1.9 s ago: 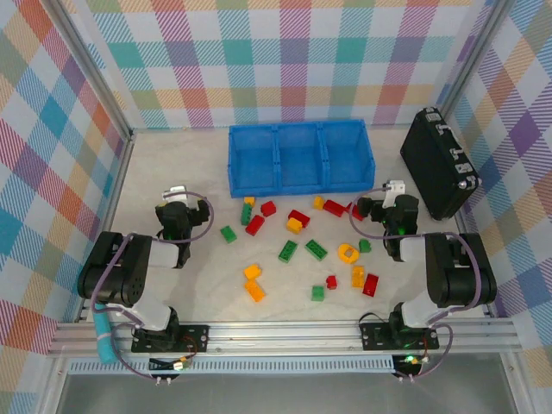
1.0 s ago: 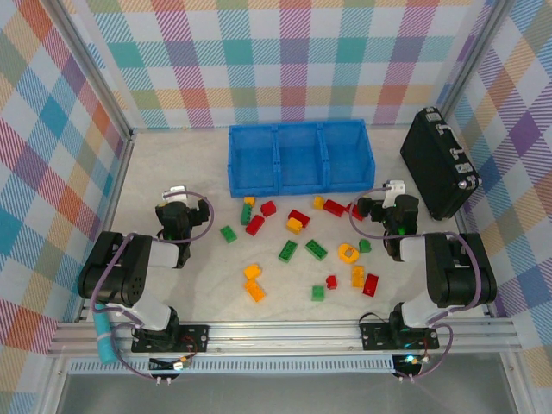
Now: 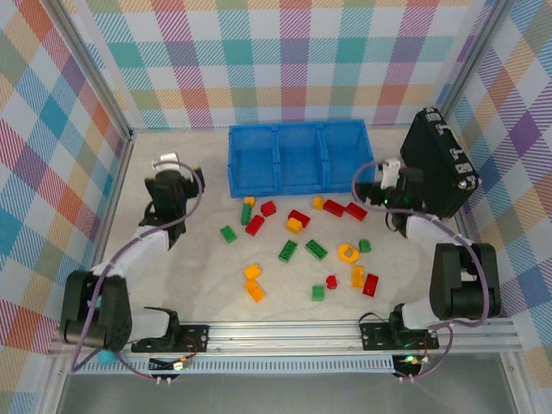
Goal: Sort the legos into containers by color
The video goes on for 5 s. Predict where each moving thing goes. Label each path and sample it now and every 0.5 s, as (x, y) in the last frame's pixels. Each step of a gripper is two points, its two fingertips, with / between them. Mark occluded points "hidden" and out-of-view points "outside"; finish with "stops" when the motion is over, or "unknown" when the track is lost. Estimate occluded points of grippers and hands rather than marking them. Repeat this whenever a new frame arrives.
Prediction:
red rectangular brick: (356, 211) (356, 211) (356, 211) (356, 211) (356, 212) (357, 204) (359, 184) (353, 167) (349, 173) (349, 176) hidden
robot's left gripper: (160, 177)/(192, 170) (159, 156)/(195, 153) (159, 162)/(196, 161) (162, 161)/(198, 162) (161, 161)/(198, 162) (160, 160)/(196, 162) (160, 128)/(200, 135) (176, 142)/(211, 163) (181, 147)/(213, 172) (180, 149)/(212, 176) (178, 156)/(210, 187)
robot's right gripper: (358, 185)/(384, 182) (358, 194)/(382, 203) (357, 204)/(378, 224) (352, 198)/(373, 217) (347, 202)/(369, 215) (352, 205)/(367, 213) (357, 177)/(374, 182) (347, 157)/(364, 159) (337, 160)/(361, 162) (330, 170)/(353, 161) (328, 206)/(341, 187)

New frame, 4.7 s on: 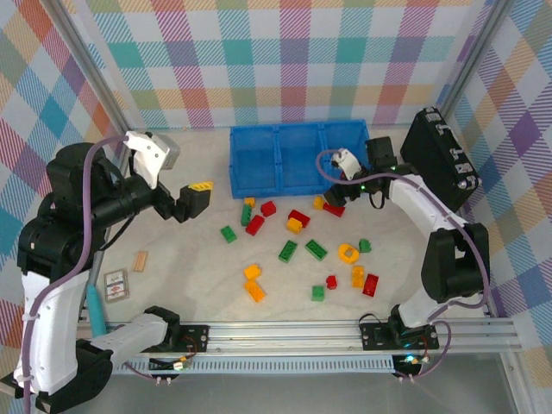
red rectangular brick: (334, 208) (333, 208) (333, 208) (332, 209) (347, 175) (346, 158) stops
red rectangular brick: (371, 285) (371, 285) (371, 285) (371, 285) (371, 285) (371, 285) (371, 285) (371, 285) (371, 285) (371, 285) (367, 245)
robot's left gripper: (180, 153)/(212, 183) (178, 156)/(210, 187) (187, 160)/(216, 189) (184, 162)/(214, 193) (178, 167)/(209, 200) (178, 166)/(209, 199) (173, 171)/(204, 206) (176, 174)/(206, 209) (180, 172)/(210, 207) stops
robot's right gripper: (327, 194)/(344, 178) (327, 216)/(338, 197) (330, 221)/(340, 204) (332, 215)/(336, 208) (346, 177)/(352, 171) (344, 167)/(356, 156) (361, 206)/(383, 209) (369, 276)/(386, 288) (367, 276)/(384, 289) (367, 277)/(383, 290) (371, 282)/(380, 288)

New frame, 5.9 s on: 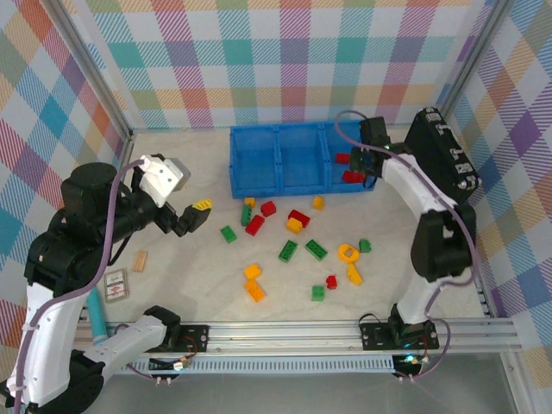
red rectangular brick: (359, 173) (350, 172) (341, 171) stops
small red brick: (331, 282) (331, 282) (331, 282) (331, 282) (331, 282) (331, 282) hidden hidden hidden hidden (332, 147)
robot's left gripper: (178, 165)/(210, 198) (181, 162)/(212, 195) (176, 164)/(208, 198) (172, 170)/(204, 205) (169, 177)/(201, 213) (169, 177)/(202, 213) (171, 177)/(203, 212) (174, 173)/(206, 207) (172, 167)/(206, 199) (179, 163)/(212, 193) (183, 161)/(215, 193)
robot's right gripper: (358, 164)/(366, 165) (346, 149)/(357, 150) (346, 156)/(363, 156) (327, 251)/(344, 252) (329, 278)/(346, 281) (327, 278)/(342, 280) (331, 281)/(338, 282) (334, 216)/(341, 216) (339, 155)/(347, 154) (339, 153)/(351, 152) (335, 216)/(354, 219)

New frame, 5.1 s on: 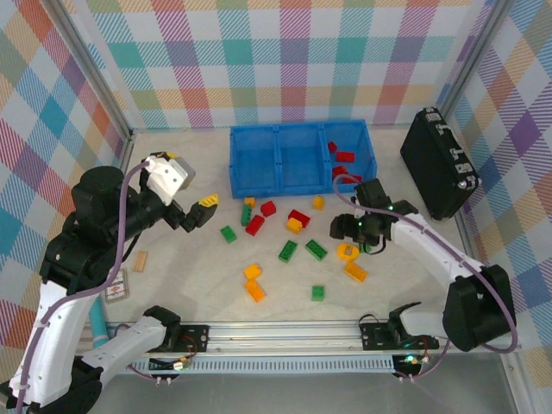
rounded yellow brick: (348, 252) (348, 252) (348, 252) (350, 254) (337, 204) hidden hidden (299, 152) stops
robot's left gripper: (184, 162)/(215, 194) (181, 166)/(213, 199) (178, 167)/(211, 200) (178, 167)/(210, 200) (175, 164)/(208, 197) (179, 160)/(212, 192) (179, 157)/(212, 188) (173, 155)/(208, 185) (166, 153)/(203, 184) (166, 153)/(203, 182) (175, 156)/(209, 185)
robot's right gripper: (335, 232)/(357, 237) (341, 244)/(366, 254) (338, 246)/(361, 256) (342, 250)/(359, 255) (320, 180)/(338, 179) (294, 143)/(309, 136) (291, 147)/(306, 138) (291, 146)/(307, 137) (322, 184)/(342, 179) (340, 255)/(366, 260) (347, 267)/(372, 282)

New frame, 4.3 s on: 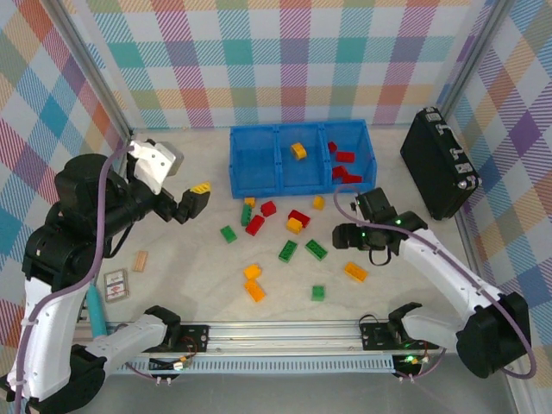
long yellow brick: (355, 272) (355, 272) (355, 272) (356, 273) hidden hidden hidden (292, 168) stops
robot's left gripper: (171, 154)/(207, 183) (172, 153)/(207, 183) (173, 158)/(208, 188) (174, 160)/(208, 190) (171, 158)/(206, 187) (172, 154)/(208, 180) (173, 153)/(209, 179) (172, 155)/(208, 182) (164, 163)/(201, 191) (166, 167)/(202, 194) (171, 165)/(207, 191)
robot's right gripper: (338, 240)/(361, 240) (345, 261)/(370, 272) (344, 264)/(368, 280) (350, 271)/(366, 280) (335, 214)/(352, 217) (303, 153)/(318, 148) (293, 155)/(310, 146) (294, 158)/(314, 150) (308, 188)/(332, 191) (306, 195)/(329, 199) (307, 192)/(329, 196)

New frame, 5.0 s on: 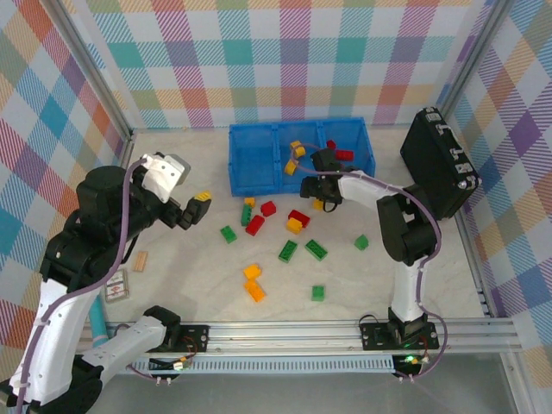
small yellow brick: (318, 203) hidden hidden hidden hidden hidden hidden (297, 175) stops
robot's left gripper: (171, 165)/(207, 191) (171, 165)/(207, 192) (168, 167)/(203, 194) (169, 168)/(205, 195) (172, 167)/(207, 194) (175, 166)/(209, 192) (181, 165)/(214, 191) (182, 161)/(216, 187) (186, 160)/(218, 188) (182, 159)/(215, 187) (180, 162)/(213, 190)
robot's right gripper: (307, 192)/(329, 196) (310, 204)/(332, 208) (317, 204)/(330, 207) (321, 204)/(330, 205) (318, 201)/(327, 201) (298, 160)/(306, 158) (291, 165)/(304, 161) (315, 170)/(337, 166) (355, 226)/(380, 239) (353, 232)/(370, 247) (356, 240)/(366, 248)

